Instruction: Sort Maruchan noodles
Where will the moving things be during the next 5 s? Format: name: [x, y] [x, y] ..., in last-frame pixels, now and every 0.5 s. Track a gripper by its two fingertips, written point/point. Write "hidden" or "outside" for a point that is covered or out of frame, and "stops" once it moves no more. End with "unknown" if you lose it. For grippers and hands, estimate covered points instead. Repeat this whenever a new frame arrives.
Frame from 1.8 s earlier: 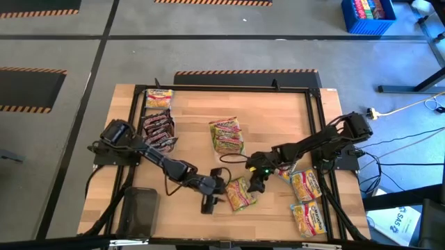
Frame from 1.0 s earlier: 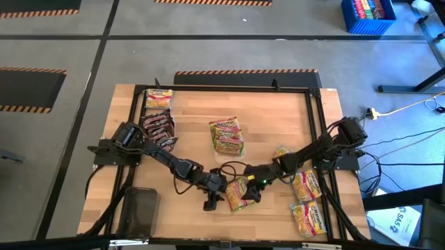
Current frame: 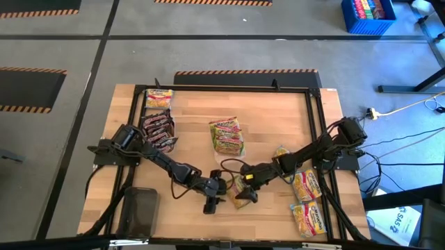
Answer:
green Maruchan noodle packet: [239, 192] [238, 190] [237, 187] [233, 172] [229, 155] [225, 141] [226, 139] [226, 141] [228, 145] [230, 150] [231, 150]
robot's left gripper: [227, 193]/[226, 200] [228, 192]/[227, 199] [211, 193]/[210, 200] [205, 194]/[203, 202] [207, 194]/[205, 202] [208, 194]/[205, 201] [208, 193]/[205, 201] [208, 193]/[205, 201] [208, 193]/[205, 201] [219, 171]/[220, 178] [204, 101]/[210, 108]
robot's right gripper: [234, 197]/[236, 187] [235, 192]/[236, 186] [235, 191]/[235, 187] [227, 161]/[228, 155] [230, 151]/[229, 146] [230, 154]/[229, 149] [229, 151]/[229, 146] [229, 154]/[229, 148] [230, 157]/[228, 145] [246, 153]/[244, 142] [249, 128]/[250, 118]

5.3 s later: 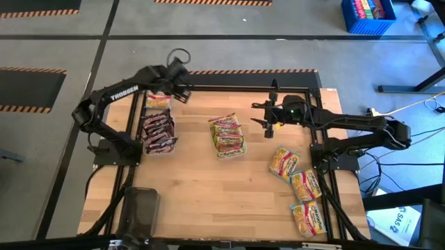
robot's left gripper: [172, 90]/[180, 94] [156, 95]/[164, 98] [157, 97]/[163, 99] [165, 95]/[169, 97] [179, 100]/[179, 100] [166, 97]/[166, 97] [166, 98]/[166, 98] [178, 106]/[178, 106] [181, 92]/[182, 93] [169, 96]/[174, 99] [164, 94]/[168, 96]

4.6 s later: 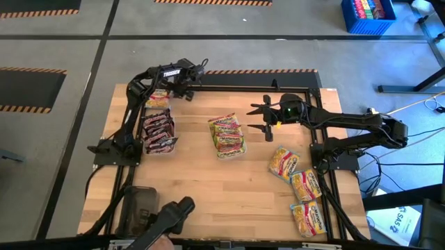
green Maruchan noodle packet: [231, 151] [231, 151] [231, 151] [232, 152] [239, 158] [242, 161] [242, 162] [240, 163] [238, 163] [223, 155] [220, 153]
clear tub of green noodle packets: [227, 137] [227, 137] [227, 137] [228, 138] [234, 144] [235, 148] [235, 149] [233, 149] [232, 149] [219, 141] [217, 139]
yellow and blue Maruchan noodle packet: [157, 99] [160, 100] [163, 102] [169, 106] [184, 116] [194, 131] [198, 144] [198, 155] [199, 165] [197, 166] [197, 156]
robot's left gripper: [167, 96]/[172, 98] [164, 94]/[167, 96] [166, 96]/[167, 96] [183, 102]/[183, 102] [193, 118]/[193, 118] [197, 129]/[197, 129] [198, 147]/[198, 147] [199, 165]/[199, 165] [201, 179]/[201, 179] [204, 181]/[204, 181] [204, 164]/[204, 164]
robot's right gripper: [247, 125]/[247, 115] [247, 125]/[247, 115] [247, 125]/[247, 115] [247, 125]/[247, 115] [247, 125]/[247, 115] [247, 125]/[247, 115] [255, 147]/[254, 139] [259, 176]/[258, 167] [253, 173]/[254, 166] [239, 158]/[240, 154] [235, 161]/[236, 157]

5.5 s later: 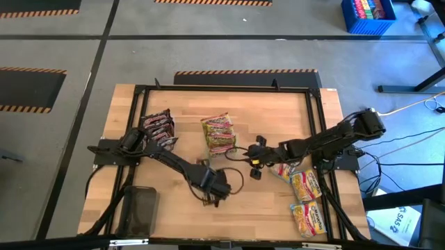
yellow and blue Maruchan noodle packet: [207, 169] [216, 178] [220, 182] [220, 182] [220, 183] [220, 181] [219, 179] [218, 178] [218, 182] [218, 186] [219, 186]
robot's left gripper: [208, 181]/[208, 181] [229, 186]/[229, 187] [223, 185]/[222, 191] [205, 190]/[204, 196] [208, 190]/[207, 195] [208, 191]/[207, 197] [210, 189]/[208, 195] [211, 187]/[210, 193] [205, 189]/[204, 195] [211, 178]/[213, 189] [216, 181]/[218, 194]
robot's right gripper: [242, 160]/[243, 156] [248, 172]/[248, 168] [243, 180]/[243, 175] [234, 186]/[236, 174] [226, 187]/[229, 176] [222, 191]/[224, 179] [218, 192]/[218, 181] [219, 188]/[219, 181] [220, 190]/[220, 185] stops

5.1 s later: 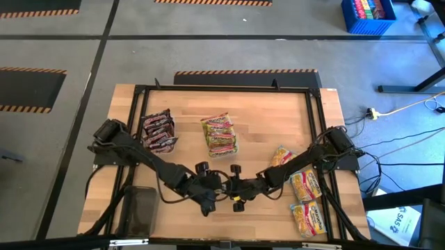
yellow and blue Maruchan noodle packet: [219, 186] [219, 186] [220, 186] [186, 198] [157, 205] [148, 195] [154, 188] [162, 182] [169, 175] [170, 171] [170, 167]
dark translucent plastic tub: [138, 211] [138, 211] [138, 211] [138, 211] [138, 211] [139, 211] [143, 207] [151, 198] [160, 189] [163, 185] [165, 181]
robot's left gripper: [217, 181]/[219, 194] [217, 183]/[218, 192] [214, 187]/[214, 191] [188, 196]/[188, 200] [147, 202]/[147, 207] [140, 193]/[141, 197] [149, 187]/[150, 191] [157, 182]/[158, 186] [163, 174]/[164, 178] [160, 169]/[163, 176] [162, 161]/[165, 168]
robot's right gripper: [221, 191]/[221, 186] [221, 192]/[220, 187] [222, 194]/[221, 184] [236, 210]/[232, 199] stops

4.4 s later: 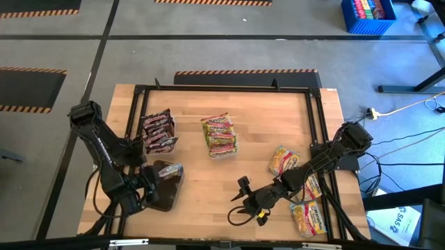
yellow and blue Maruchan noodle packet: [284, 164] [284, 164] [284, 164] [284, 164] [284, 164] [284, 164] [284, 164] [283, 164] [276, 168] [264, 176] [252, 184]
robot's left gripper: [162, 170]/[164, 177] [161, 162]/[164, 169] [162, 160]/[165, 167] [162, 157]/[166, 164] [175, 164]/[178, 173] [197, 180]/[199, 189] [221, 183]/[221, 193] [222, 177]/[223, 186] [221, 182]/[221, 191] [222, 187]/[222, 196] [223, 187]/[224, 196]
robot's right gripper: [237, 212]/[232, 202] [236, 212]/[232, 202] [236, 212]/[232, 202] [236, 212]/[232, 202] [235, 213]/[231, 203] [248, 193]/[246, 182] [292, 159]/[300, 153] [284, 163]/[291, 160] [274, 167]/[279, 161] [254, 181]/[256, 173] [248, 197]/[248, 186]

